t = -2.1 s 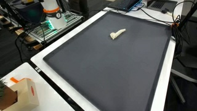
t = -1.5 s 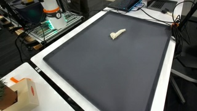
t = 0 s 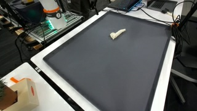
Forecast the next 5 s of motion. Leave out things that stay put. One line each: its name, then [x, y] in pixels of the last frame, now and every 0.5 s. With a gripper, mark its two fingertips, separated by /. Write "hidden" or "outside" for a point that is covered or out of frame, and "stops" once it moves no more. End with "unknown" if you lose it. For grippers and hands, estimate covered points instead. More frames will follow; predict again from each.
gripper: [97, 14]/[108, 4] [103, 23]/[113, 14] [105, 29]/[114, 20] [107, 30]/[115, 22] [108, 28]/[117, 21] [113, 22]/[122, 15] [120, 14]/[126, 8] [126, 14]/[127, 9] [129, 17]/[127, 14] [127, 21]/[124, 19] [128, 23]/[125, 22]

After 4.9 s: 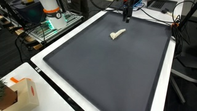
gripper: [128, 23]/[124, 21] [128, 25]/[125, 24] [127, 26]/[125, 25] [126, 28]/[125, 26] [125, 28]/[125, 23] [125, 23]/[123, 16] [127, 17]/[121, 10] [128, 15]/[121, 8] [127, 20]/[120, 13] [124, 27]/[117, 21] [123, 30]/[115, 24]

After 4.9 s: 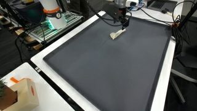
gripper: [123, 29]/[115, 23] [123, 33]/[115, 27] [122, 35]/[115, 31] [120, 34]/[118, 33] [120, 34]/[118, 33] [120, 34]/[118, 33] [120, 34]/[118, 33] [121, 34]/[117, 32] [124, 34]/[115, 30] [125, 32]/[116, 27] [128, 22]/[120, 17]

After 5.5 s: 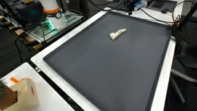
gripper: [130, 15]/[125, 8] [127, 13]/[127, 2] [122, 16]/[125, 4] [112, 23]/[117, 11] [106, 28]/[113, 17] [103, 32]/[110, 22] [102, 34]/[110, 26] [103, 35]/[112, 27] [107, 37]/[115, 28] [113, 35]/[117, 26] [117, 33]/[117, 24]

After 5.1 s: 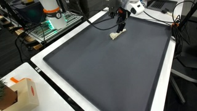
gripper: [118, 33]/[117, 24] [123, 30]/[118, 23] [126, 27]/[119, 23] [127, 26]/[118, 23] [126, 25]/[117, 22] [126, 25]/[117, 22] [127, 26]/[117, 23] [129, 27]/[120, 24] [129, 27]/[121, 24] [130, 25]/[123, 21] [129, 22]/[126, 17]

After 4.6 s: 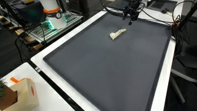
gripper: [130, 25]/[124, 20] [129, 20]/[126, 15] [125, 15]/[127, 10] [123, 13]/[127, 8] [121, 17]/[127, 11] [115, 25]/[123, 20] [114, 29]/[122, 25] [114, 33]/[122, 28] [115, 34]/[121, 30] [118, 33]/[120, 32] [119, 32]/[119, 32]

